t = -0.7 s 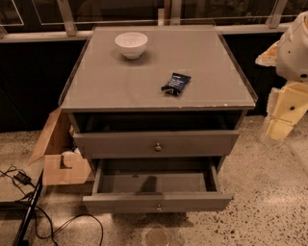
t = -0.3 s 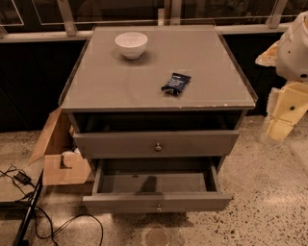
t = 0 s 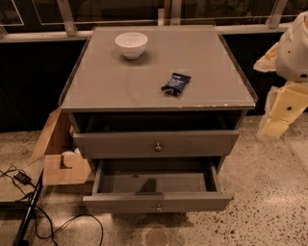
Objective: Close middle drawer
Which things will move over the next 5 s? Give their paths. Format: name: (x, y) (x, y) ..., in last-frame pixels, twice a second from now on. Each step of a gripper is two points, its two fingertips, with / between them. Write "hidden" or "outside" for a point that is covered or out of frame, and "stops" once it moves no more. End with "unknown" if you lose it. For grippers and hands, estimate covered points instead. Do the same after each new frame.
robot gripper with yellow fingers: (255, 68)/(264, 138) (237, 121)/(239, 149) (222, 159)/(222, 168) (212, 182)/(213, 186) (210, 192)/(211, 196) (206, 207)/(206, 211) (203, 213)/(203, 217) (200, 216)/(200, 221) (197, 217)/(197, 223) (189, 216)/(190, 220) (186, 209)/(187, 213)

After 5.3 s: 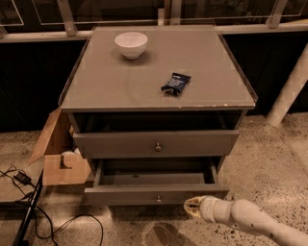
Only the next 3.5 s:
gray drawer with metal knob: (157, 180) (157, 179) (157, 179) (157, 173) (157, 169) (157, 166) stops
robot gripper with yellow fingers: (185, 203)/(185, 208) (184, 202)/(184, 207) (182, 198)/(183, 202) (179, 192)/(180, 195) (176, 186)/(177, 189) (174, 182)/(175, 185) (175, 182)/(175, 186) (176, 185)/(177, 189)

